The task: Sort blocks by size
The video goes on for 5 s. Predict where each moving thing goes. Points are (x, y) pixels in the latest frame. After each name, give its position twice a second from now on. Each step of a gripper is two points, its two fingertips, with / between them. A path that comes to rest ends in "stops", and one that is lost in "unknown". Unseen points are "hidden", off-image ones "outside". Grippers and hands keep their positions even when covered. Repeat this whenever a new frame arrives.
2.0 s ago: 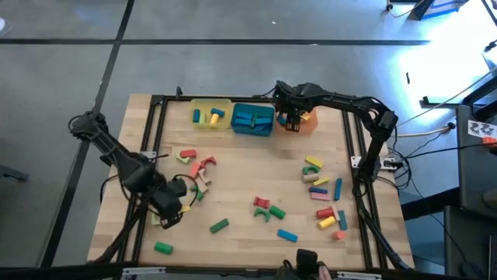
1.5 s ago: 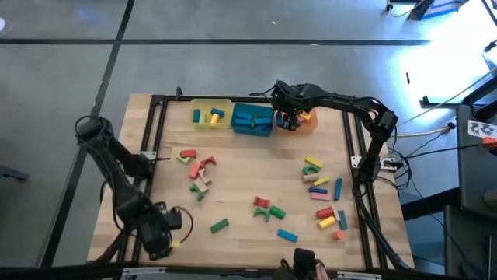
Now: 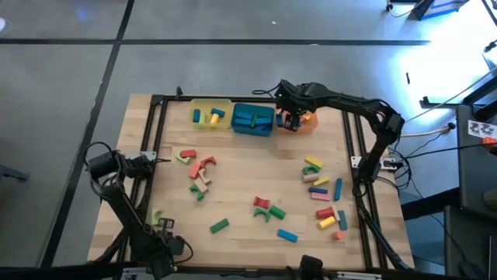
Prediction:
robot's left gripper: (169, 243)/(167, 249) (182, 217)/(182, 223) (200, 190)/(199, 197) (210, 131)/(211, 138) (210, 99)/(214, 104) (205, 105)/(212, 109) (204, 102)/(212, 105) (202, 99)/(210, 104) (189, 110)/(197, 116) (175, 122)/(183, 128) (178, 137)/(185, 143)
robot's right gripper: (291, 117)/(294, 108) (287, 125)/(290, 114) (294, 149)/(294, 138) (292, 172)/(294, 161) (289, 197)/(291, 186) (287, 208)/(288, 196) (281, 211)/(285, 200) (276, 216)/(281, 206) (279, 213)/(282, 207) (272, 197)/(274, 190) (241, 151)/(242, 144)

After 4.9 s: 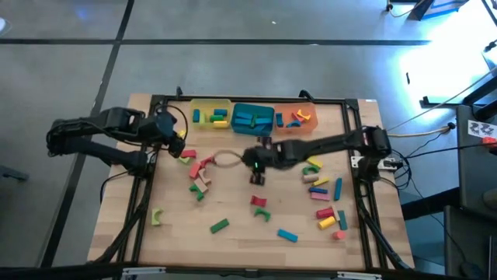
green cylinder block: hidden (227, 118) (224, 103) (220, 103) (222, 111) (223, 112) (223, 112) (223, 112) (223, 112) (223, 112) hidden
red arch block: (208, 161) (208, 161) (208, 161) (208, 161) (208, 161) (208, 161) hidden (212, 161) hidden hidden (280, 116)
robot's left gripper: (177, 135)/(184, 141) (187, 146)/(194, 153) (197, 151)/(203, 157) (199, 152)/(205, 158) (199, 152)/(205, 158) (200, 153)/(206, 160) (202, 151)/(207, 160) (206, 154)/(210, 162) (218, 159)/(218, 160) (261, 140)/(261, 141) (281, 110)/(282, 111)
robot's right gripper: (248, 161)/(250, 154) (224, 119)/(226, 112) (221, 105)/(224, 99) (217, 104)/(220, 99) (216, 103)/(221, 97) (222, 107)/(227, 98) (256, 97)/(261, 86) (295, 115)/(298, 102) (315, 143)/(319, 130) (319, 170)/(323, 157) (320, 179)/(324, 167)

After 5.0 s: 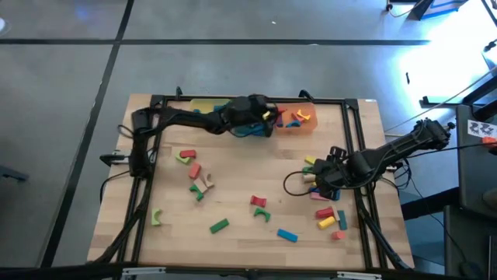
red arch block: (280, 116) (285, 116) (290, 116) (288, 116) (287, 117) hidden hidden hidden (287, 117) hidden hidden
green arch block: (310, 170) hidden hidden hidden hidden hidden hidden hidden hidden (287, 116) (286, 116)
robot's left gripper: (281, 110)/(282, 111) (289, 104)/(291, 107) (287, 102)/(292, 108) (286, 97)/(290, 105) (271, 102)/(275, 110) (256, 116)/(258, 125) (234, 132)/(237, 140) (234, 157)/(236, 166) (233, 183)/(235, 192) (206, 184)/(213, 191) (204, 176)/(211, 180)
robot's right gripper: (320, 179)/(324, 167) (316, 174)/(319, 162) (317, 169)/(319, 157) (310, 169)/(311, 157) (311, 169)/(311, 162) (310, 171)/(310, 166) (299, 159)/(299, 156) (297, 121)/(297, 119) (296, 107)/(297, 103) (292, 106)/(293, 99) (293, 107)/(295, 100)

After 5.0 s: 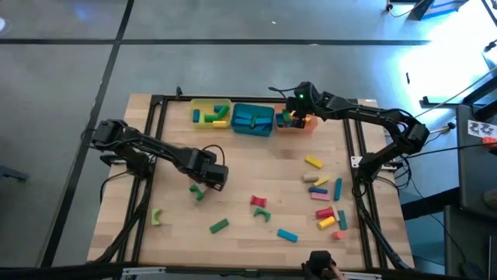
robot's left gripper: (204, 176)/(211, 180) (202, 175)/(210, 178) (205, 175)/(211, 178) (222, 172)/(225, 174) (260, 122)/(262, 124) (279, 113)/(281, 115) (286, 108)/(288, 111) (284, 107)/(288, 113) stops
robot's right gripper: (293, 107)/(295, 100) (293, 106)/(295, 100) (293, 107)/(295, 100) (298, 101)/(300, 94) (291, 122)/(293, 115) (297, 158)/(297, 151) (312, 170)/(314, 164) (328, 172)/(333, 167) (335, 180)/(342, 177) (335, 185)/(342, 183) (336, 192)/(343, 190)

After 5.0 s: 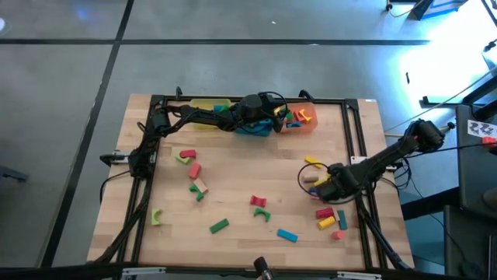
long blue block: hidden hidden hidden hidden hidden hidden (283, 138) (272, 126) (259, 110) (256, 113) (256, 117)
robot's left gripper: (285, 104)/(289, 110) (285, 104)/(289, 110) (285, 104)/(289, 110) (286, 106)/(290, 112) (290, 106)/(294, 115) (270, 104)/(273, 113) (257, 133)/(258, 142) (240, 170)/(240, 179) (219, 190)/(221, 198) (216, 210)/(218, 219) (217, 223)/(219, 232)
robot's right gripper: (336, 192)/(343, 190) (332, 192)/(340, 192) (333, 193)/(340, 193) (332, 195)/(338, 194) (334, 194)/(337, 193) (328, 183)/(331, 182) (298, 151)/(300, 149) (269, 120)/(271, 117) (259, 111)/(261, 109) stops

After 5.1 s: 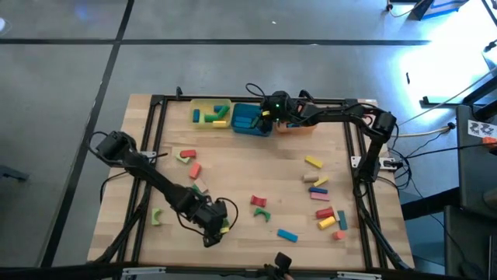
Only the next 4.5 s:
green rectangular block: (219, 226) hidden hidden hidden hidden hidden hidden (235, 208) stops
robot's left gripper: (217, 223)/(219, 232) (217, 222)/(220, 230) (218, 220)/(220, 228) (223, 215)/(223, 217) (237, 198)/(237, 198) (233, 207)/(233, 212) (234, 203)/(234, 210) stops
robot's right gripper: (256, 114)/(260, 109) (257, 115)/(260, 109) (257, 115)/(260, 109) (261, 114)/(264, 109) (293, 114)/(296, 108) (303, 121)/(306, 116) (303, 124)/(306, 118) stops

